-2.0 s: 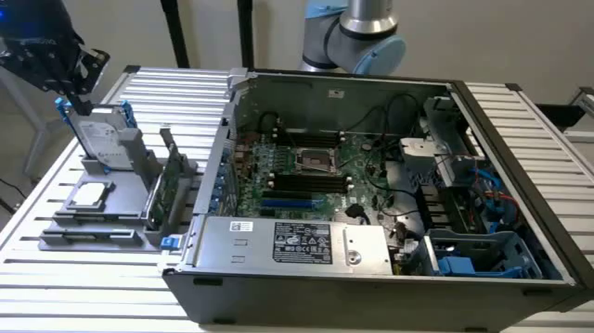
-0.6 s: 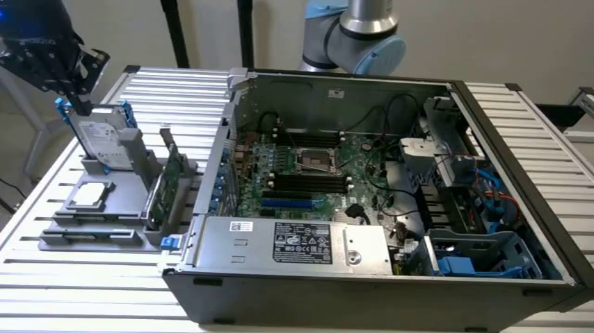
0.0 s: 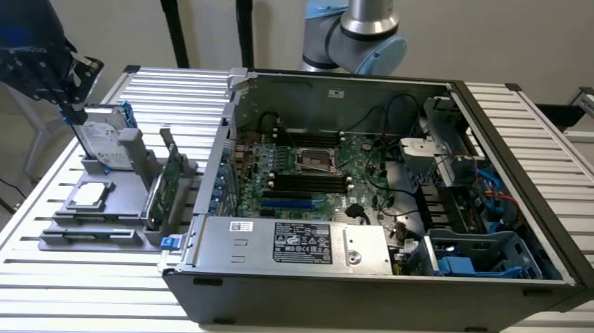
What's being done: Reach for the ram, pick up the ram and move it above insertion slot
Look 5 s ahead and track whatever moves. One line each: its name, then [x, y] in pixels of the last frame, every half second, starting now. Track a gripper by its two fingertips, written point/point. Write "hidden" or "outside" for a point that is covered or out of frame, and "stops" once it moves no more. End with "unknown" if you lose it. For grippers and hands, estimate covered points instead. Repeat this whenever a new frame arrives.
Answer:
gripper: [85, 119]/[84, 119] [78, 128]/[77, 128] [71, 136]/[71, 136] [65, 141]/[65, 141] [60, 144]/[60, 144] stops

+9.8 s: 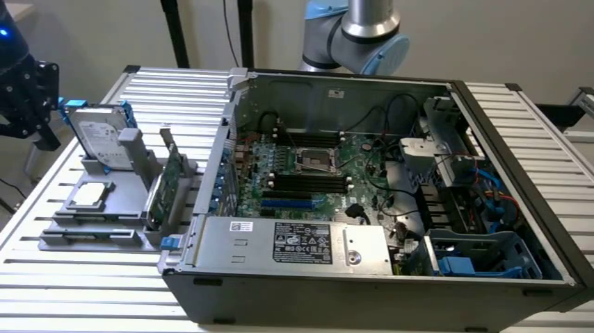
gripper: [53, 148]/[53, 149] [53, 149]/[53, 149] [54, 149]/[54, 149] [55, 148]/[53, 151] [59, 144]/[51, 157] [61, 150]/[52, 164] [62, 157]/[54, 172] [64, 164]/[56, 179] [66, 171]/[58, 186] [68, 177]/[61, 192] [71, 181]/[64, 197]

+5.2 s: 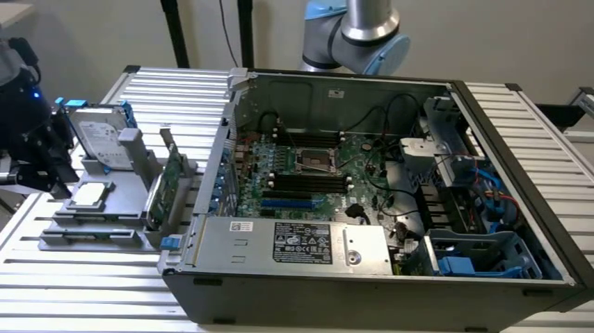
gripper: [72, 183]/[66, 199] [76, 188]/[70, 203] [77, 196]/[71, 212] [79, 203]/[73, 219] [81, 208]/[75, 224] [83, 212]/[77, 228] [85, 217]/[80, 233] [87, 220]/[82, 236] [90, 223]/[85, 239] [92, 227]/[87, 242] [94, 229]/[89, 245]

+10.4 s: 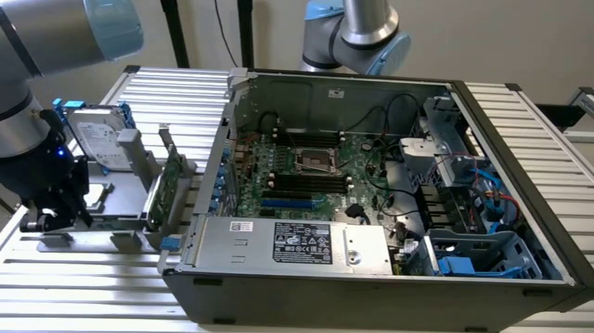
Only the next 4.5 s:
green RAM stick: [81, 226] [76, 220] [71, 212] [66, 202] [63, 190] [62, 177] [63, 167] [66, 157] [68, 148] [71, 138]
gripper: [87, 229]/[86, 230] [82, 223]/[81, 224] [78, 215]/[77, 217] [75, 204]/[74, 206] [74, 192]/[73, 193] [74, 179]/[73, 180] [74, 165]/[73, 167] [76, 154]/[75, 155] [79, 143]/[78, 145] [85, 136]/[84, 137]

